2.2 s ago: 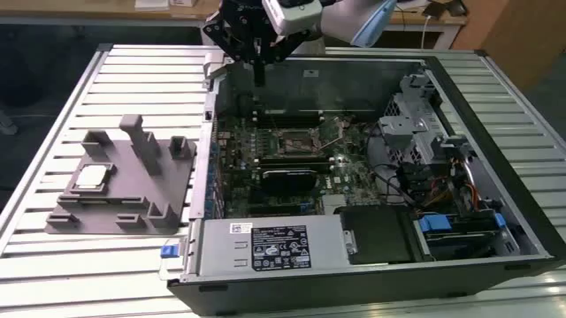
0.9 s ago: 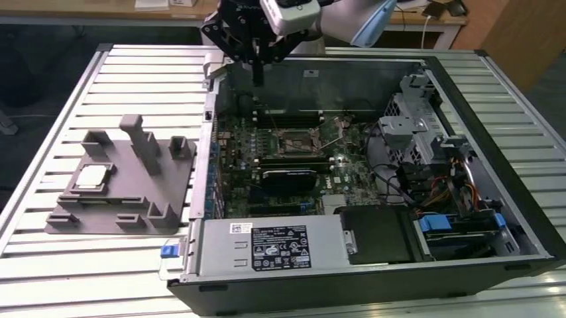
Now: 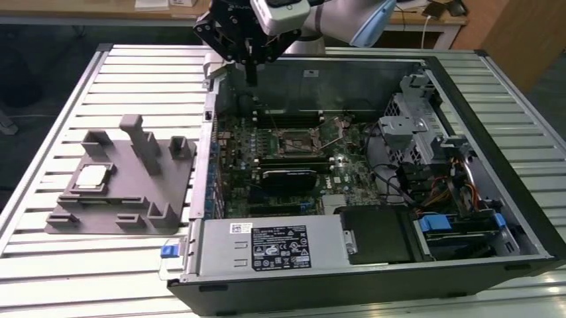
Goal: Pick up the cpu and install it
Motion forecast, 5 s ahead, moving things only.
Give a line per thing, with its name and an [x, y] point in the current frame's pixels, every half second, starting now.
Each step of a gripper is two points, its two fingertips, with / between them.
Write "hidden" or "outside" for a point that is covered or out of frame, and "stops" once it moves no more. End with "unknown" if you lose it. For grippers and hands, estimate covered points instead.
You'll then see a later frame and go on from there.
gripper: [255, 89]/[255, 89] [252, 89]/[251, 89] [247, 89]/[246, 89] [239, 89]/[239, 89] [230, 90]/[230, 90] [222, 90]/[221, 90] [213, 91]/[212, 91] [204, 92]/[204, 92] [195, 93]/[195, 93] [188, 95]/[187, 95] [180, 97]/[180, 97]

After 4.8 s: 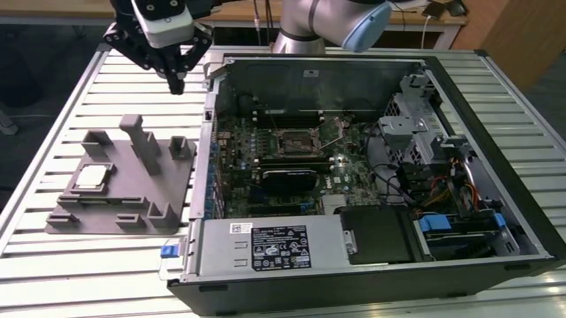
gripper: [183, 96]/[183, 96] [176, 98]/[175, 98] [168, 101]/[167, 101] [160, 103]/[159, 103] [153, 105]/[152, 105] [145, 107]/[144, 107] [138, 110]/[137, 110] [132, 112]/[131, 112] [127, 116]/[126, 116] [123, 119]/[122, 119] [118, 122]/[118, 122]

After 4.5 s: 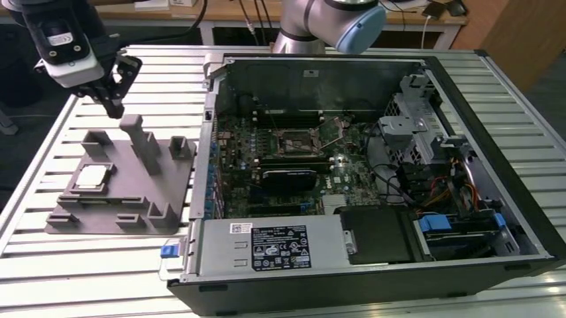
gripper: [123, 119]/[122, 119] [118, 122]/[118, 122] [113, 125]/[113, 125] [108, 128]/[108, 128] [104, 131]/[103, 131] [100, 134]/[99, 134] [96, 136]/[96, 136] stops

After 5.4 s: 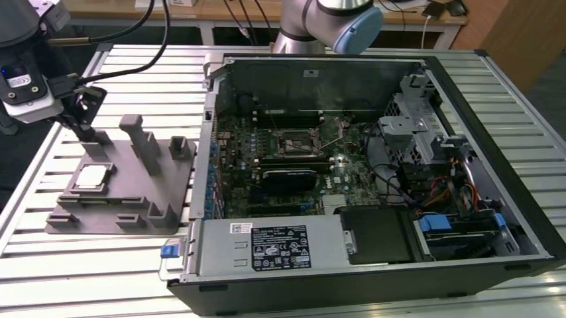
gripper: [93, 141]/[92, 141] [91, 144]/[91, 144] [90, 146]/[89, 146] [88, 149]/[88, 149] [88, 153]/[88, 153] [88, 156]/[87, 156] [88, 160]/[88, 160] [89, 164]/[88, 164] [89, 168]/[88, 168] [89, 171]/[89, 171] [90, 174]/[90, 174]

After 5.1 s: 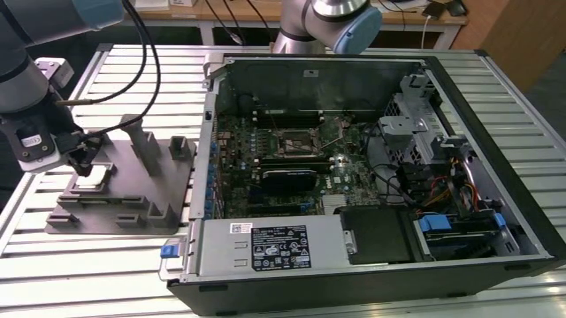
gripper: [91, 175]/[90, 175] [92, 177]/[92, 177] [94, 177]/[94, 177] [95, 177]/[94, 177] [95, 177]/[94, 177] [99, 177]/[90, 177] [105, 177]/[83, 176] stops

